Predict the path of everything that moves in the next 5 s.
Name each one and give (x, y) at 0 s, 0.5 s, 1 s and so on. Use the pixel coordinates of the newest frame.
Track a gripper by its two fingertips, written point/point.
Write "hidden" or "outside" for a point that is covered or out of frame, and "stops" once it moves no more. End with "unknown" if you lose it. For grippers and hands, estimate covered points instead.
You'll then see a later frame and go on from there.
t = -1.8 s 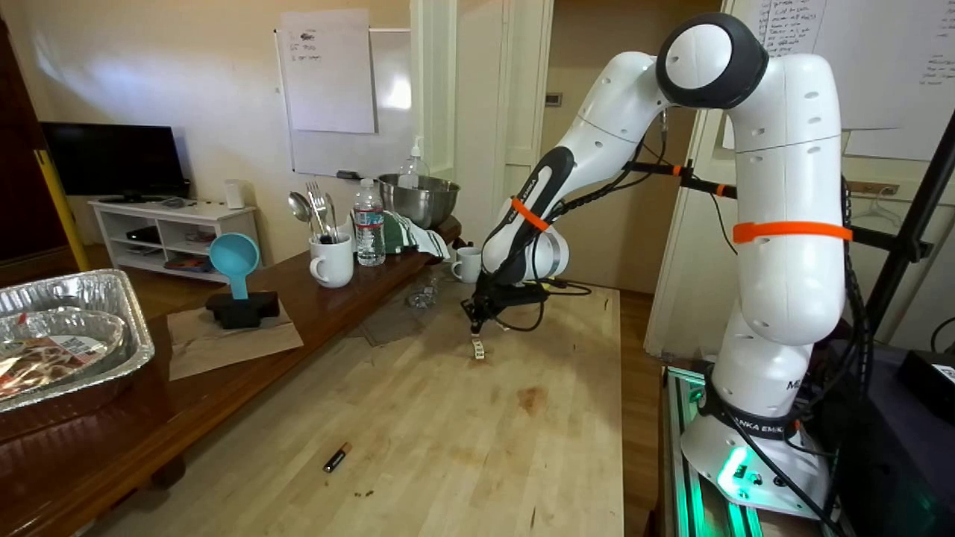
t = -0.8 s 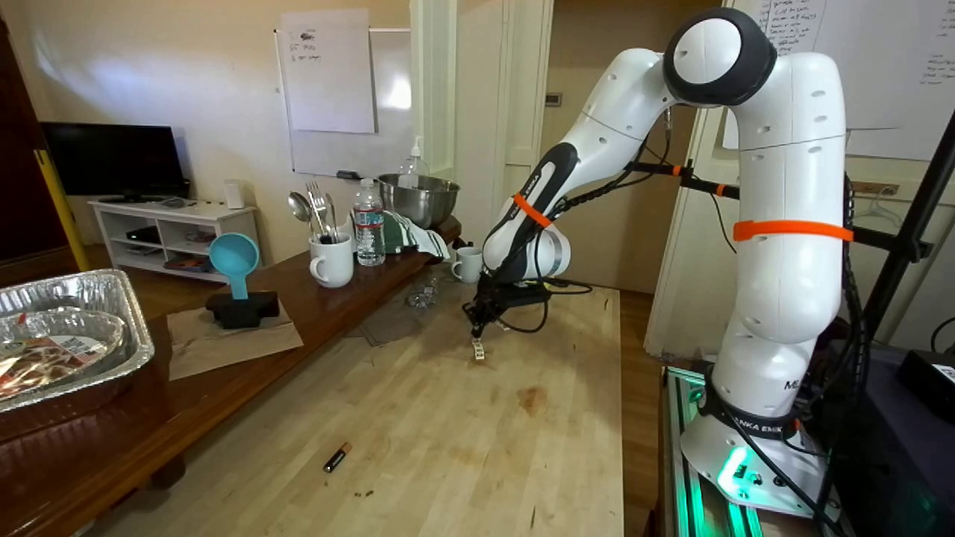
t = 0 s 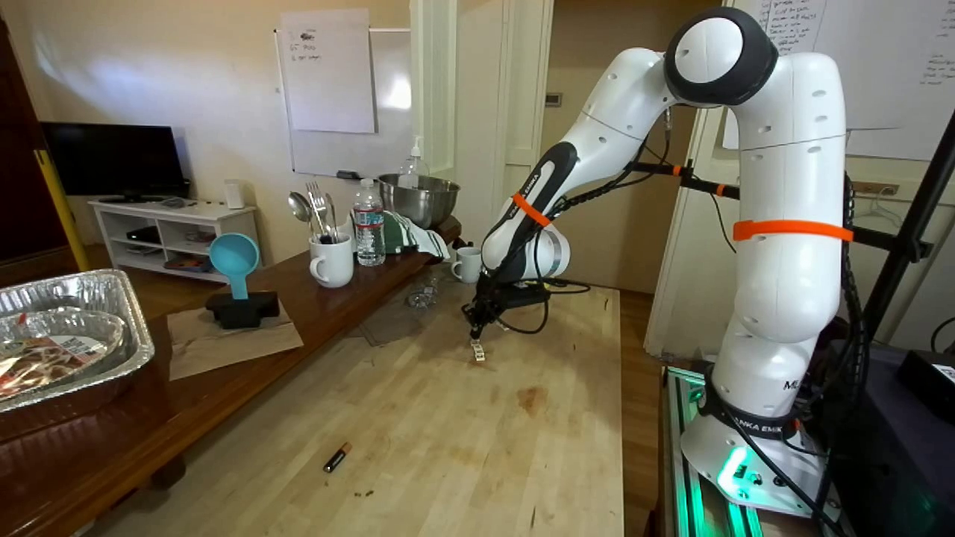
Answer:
gripper: (475, 337)/(474, 337) (473, 330)/(473, 330) (476, 318)/(475, 318) (481, 303)/(480, 303) (479, 307)/(479, 307) (482, 308)/(482, 308) (479, 308)/(479, 308) (474, 313)/(474, 313) stops

